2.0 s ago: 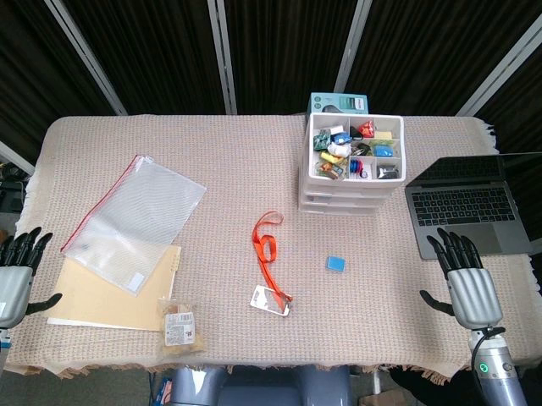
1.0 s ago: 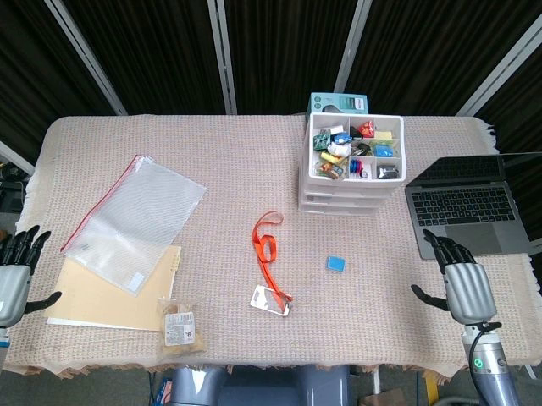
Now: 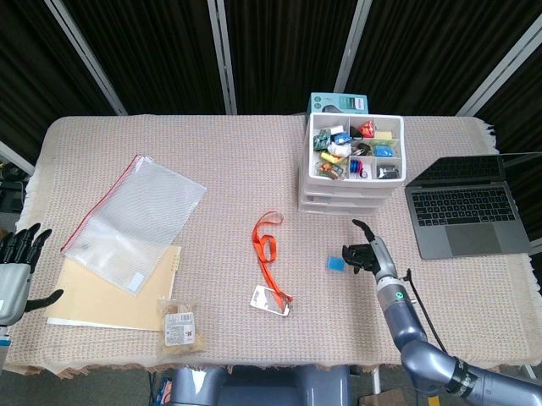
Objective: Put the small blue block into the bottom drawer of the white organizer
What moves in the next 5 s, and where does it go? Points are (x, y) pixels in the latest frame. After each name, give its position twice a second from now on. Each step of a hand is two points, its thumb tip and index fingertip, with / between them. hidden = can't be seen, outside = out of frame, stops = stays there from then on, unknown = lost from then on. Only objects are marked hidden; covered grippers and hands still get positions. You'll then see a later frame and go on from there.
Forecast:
right robot hand: (345, 247)/(353, 221) (325, 239)/(334, 221) (321, 232)/(328, 217) (329, 222)/(336, 211) (332, 218)/(333, 210) (332, 217)/(330, 211) (327, 223)/(324, 217) (330, 222)/(330, 215) (332, 216)/(330, 211) (331, 212)/(329, 208) (329, 219)/(326, 215)

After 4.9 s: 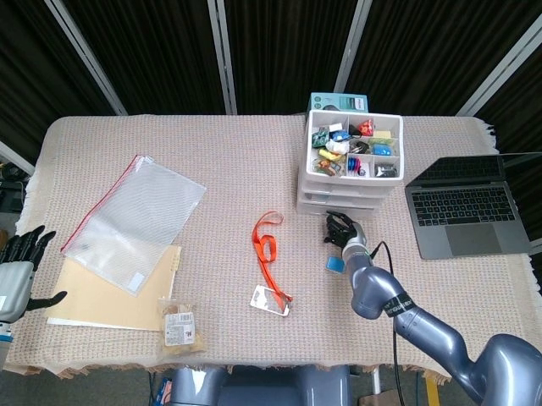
small blue block: (335, 265) (335, 269) (336, 274) (336, 273) (336, 273) (336, 273) (336, 273) (337, 269) (334, 266) (337, 244) (347, 227)
translucent plastic drawer: (337, 203) (336, 216) stops
right robot hand: (329, 216)/(327, 211) (328, 233)/(324, 228) (329, 239)/(331, 229) (329, 261)/(338, 237) (338, 281)/(345, 248) (339, 286)/(344, 255) (335, 285)/(340, 257) (338, 279)/(342, 255) (338, 274)/(341, 259) (340, 252)/(345, 239) (350, 236)/(357, 219)

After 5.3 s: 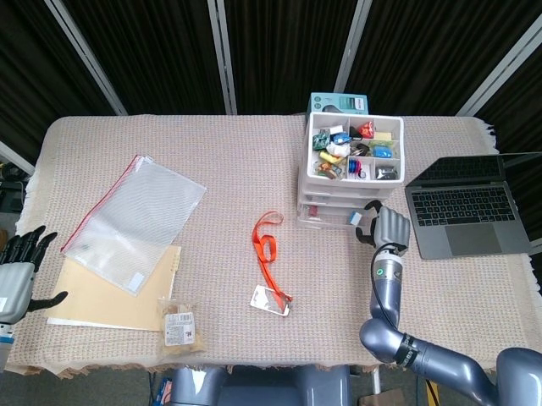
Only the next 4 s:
translucent plastic drawer: (337, 215) (337, 215) (337, 215) (337, 215) (337, 215) (338, 207) (338, 203) stops
right robot hand: (357, 228)/(365, 209) (356, 233)/(362, 215) (336, 258)/(332, 232) (332, 257)/(319, 241) (332, 254)/(320, 241) (342, 246)/(334, 232) (352, 242)/(346, 227) (364, 253)/(356, 228) (377, 269)/(365, 230)

